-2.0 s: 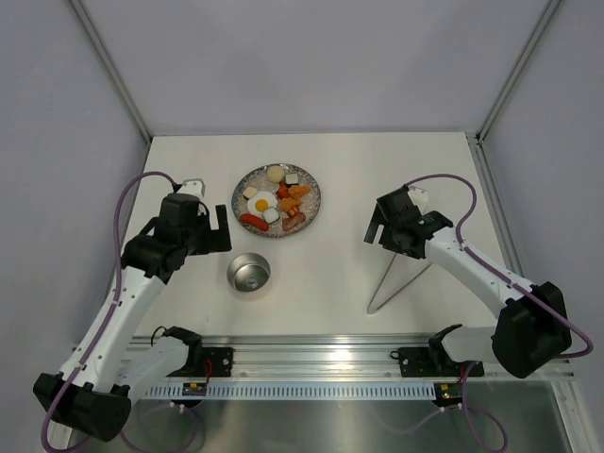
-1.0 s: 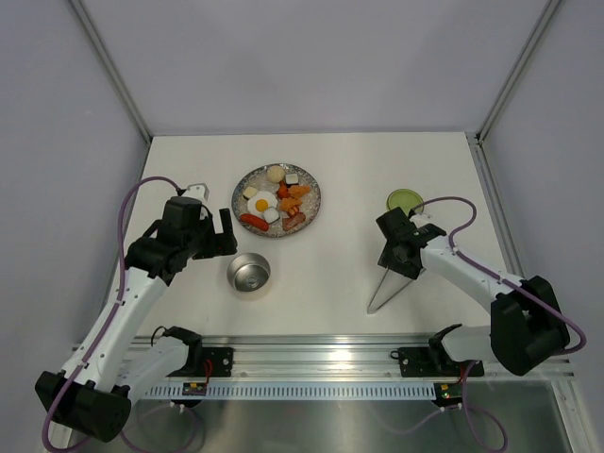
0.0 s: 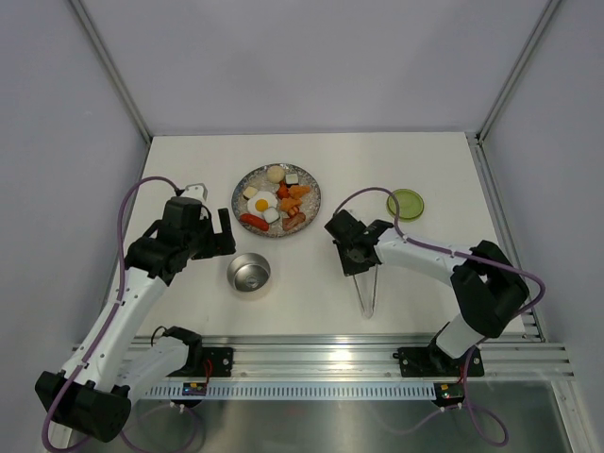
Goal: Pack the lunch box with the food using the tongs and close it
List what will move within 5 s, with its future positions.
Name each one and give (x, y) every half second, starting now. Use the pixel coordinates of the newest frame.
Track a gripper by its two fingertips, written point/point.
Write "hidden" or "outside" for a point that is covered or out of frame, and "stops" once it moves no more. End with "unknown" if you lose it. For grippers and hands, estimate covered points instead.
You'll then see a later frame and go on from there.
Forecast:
metal tongs: (363, 270) (348, 264) (348, 264) (348, 264) (348, 264) (345, 261) (352, 254) (334, 223) (321, 214) (319, 207) (316, 205)
robot's left gripper: (199, 246)/(233, 242) (198, 247)/(233, 243) (195, 248)/(230, 244) (194, 248)/(229, 243) (192, 250)/(227, 245) (190, 251)/(225, 245) stops
robot's right gripper: (352, 271)/(352, 271) (339, 267)/(349, 261) (330, 256)/(360, 246) (341, 274)/(371, 267) (341, 280)/(367, 274) (338, 270)/(356, 267) (349, 259)/(357, 257) (329, 228)/(338, 225) (320, 225)/(331, 221) (313, 215)/(328, 209) (309, 209)/(323, 204)

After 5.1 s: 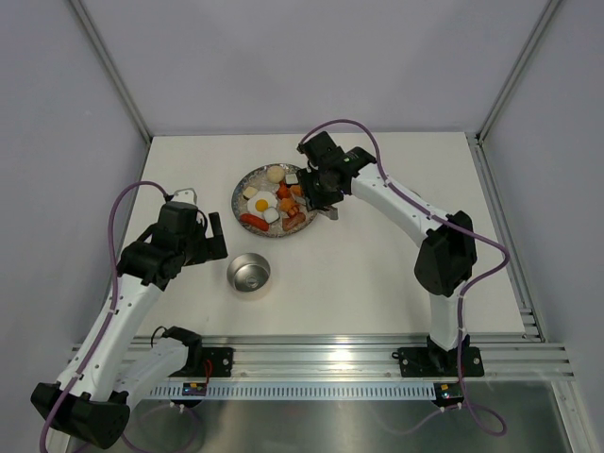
robot's right gripper: (309, 210)/(323, 205) (306, 215)/(321, 210) (304, 222)/(324, 215) (302, 219)/(320, 212) (305, 219)/(316, 214) (304, 218)/(316, 213) (304, 212)/(316, 206) (305, 211)/(316, 206) (302, 216)/(318, 208) (302, 219)/(318, 211) (307, 217)/(316, 213)

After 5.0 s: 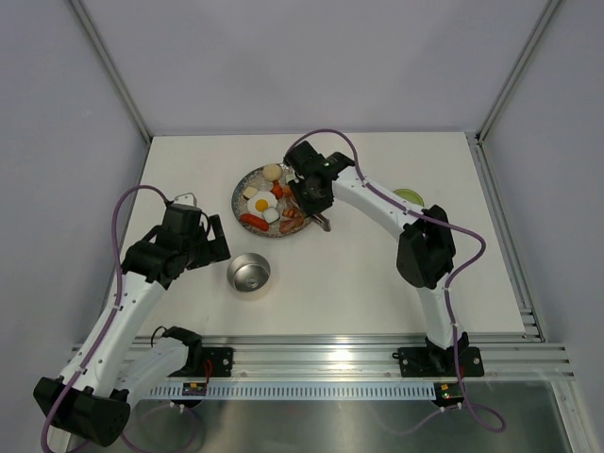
metal tongs: (308, 211) (311, 203) (317, 203) (322, 203) (307, 220) (293, 246) (286, 260) (286, 251) (301, 205) (312, 188) (313, 192)
round steel lunch box: (249, 276) (249, 276) (249, 276) (256, 271) (262, 266) stops
orange fried nugget: (294, 198) (297, 193) (304, 194) (308, 193) (291, 208) (275, 236) (269, 258) (267, 267) stops
robot's left gripper: (191, 259)/(226, 250) (197, 271)/(230, 260) (216, 289)/(242, 271) (237, 279)/(260, 261) (235, 255)/(258, 239) (193, 235)/(220, 215) (193, 240)/(219, 220) (193, 242)/(220, 222) stops
robot's right gripper: (307, 217)/(316, 213) (308, 206)/(317, 202) (313, 204)/(323, 200) (318, 206)/(327, 202) (310, 216)/(319, 212) (291, 260)/(300, 253) (281, 271)/(296, 259) (283, 256)/(288, 252) (303, 201)/(309, 198) (311, 191)/(316, 189) (312, 199)/(317, 197)

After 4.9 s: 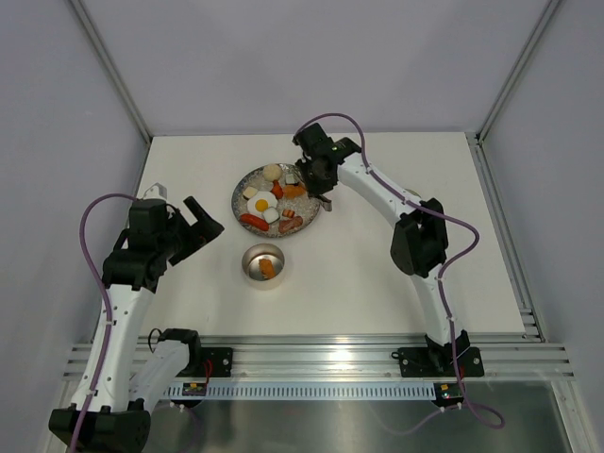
metal tongs: (312, 191) (314, 201) (317, 197) (321, 192) (322, 206) (320, 218) (322, 209) (319, 204) (315, 200) (311, 196) (309, 198)
robot's right gripper: (311, 197)/(316, 195) (312, 206)/(317, 205) (318, 204)/(323, 202) (321, 199)/(326, 198) (324, 214)/(328, 212) (322, 227)/(327, 224) (321, 216)/(327, 212) (318, 216)/(328, 209) (313, 210)/(325, 201) stops

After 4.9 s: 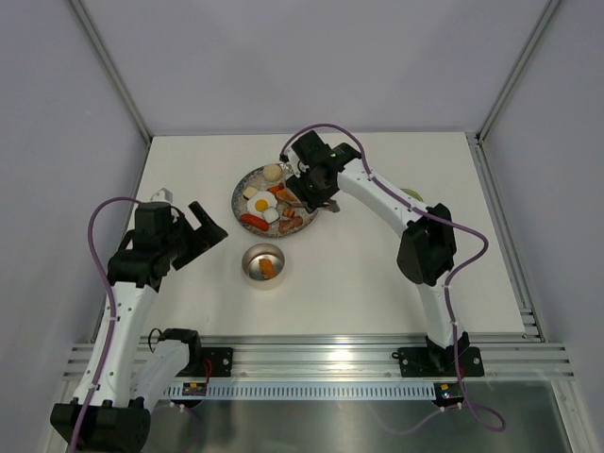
metal tongs: (309, 198) (310, 200) (311, 204) (318, 199) (308, 209) (297, 254) (285, 268) (282, 271) (290, 261) (317, 225) (314, 200)
orange fried chicken wing: (286, 197) (287, 196) (290, 194) (300, 187) (282, 190) (268, 237) (259, 255) (258, 264) (257, 270) stops
robot's right gripper: (308, 211)/(322, 200) (307, 212)/(320, 202) (312, 212)/(321, 205) (320, 206)/(329, 200) (308, 215)/(317, 208) (297, 264)/(306, 257) (284, 278)/(294, 271) (277, 284)/(293, 274) (289, 268)/(292, 266) (319, 228)/(323, 227) (311, 207)/(318, 204)

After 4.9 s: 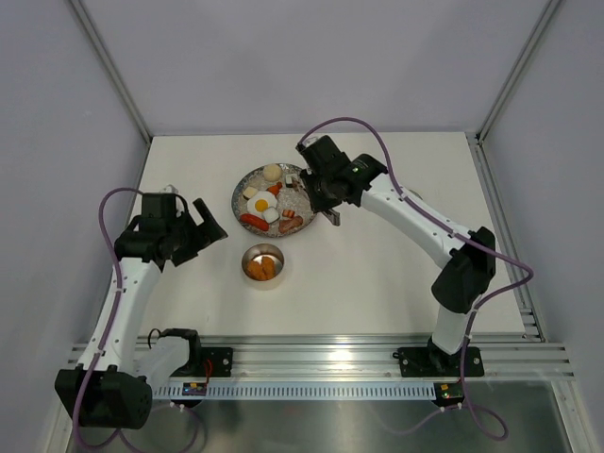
metal tongs: (315, 201) (306, 197) (303, 193) (299, 199) (299, 205) (299, 206) (304, 198) (311, 193) (316, 193) (320, 212) (312, 242)
fried egg: (262, 204) (262, 204) (262, 204) (262, 204) (262, 204) (262, 204) (265, 201) (272, 192) (274, 186) (270, 208) (260, 246)
robot's left gripper: (197, 252)/(225, 234) (201, 247)/(228, 228) (201, 243)/(228, 224) (201, 244)/(228, 225) (200, 244)/(228, 225) (199, 243)/(227, 225) (199, 244)/(227, 225) (199, 244)/(227, 225) (199, 244)/(226, 226) (197, 241)/(225, 222) (195, 238)/(223, 219)
robot's right gripper: (314, 207)/(320, 204) (303, 203)/(313, 199) (298, 200)/(309, 198) (296, 209)/(308, 206) (296, 214)/(306, 212) (299, 216)/(305, 215) (303, 203)/(308, 202) (308, 198)/(313, 196) (313, 195)/(318, 194) (323, 222)/(328, 221) (313, 266)/(317, 264)

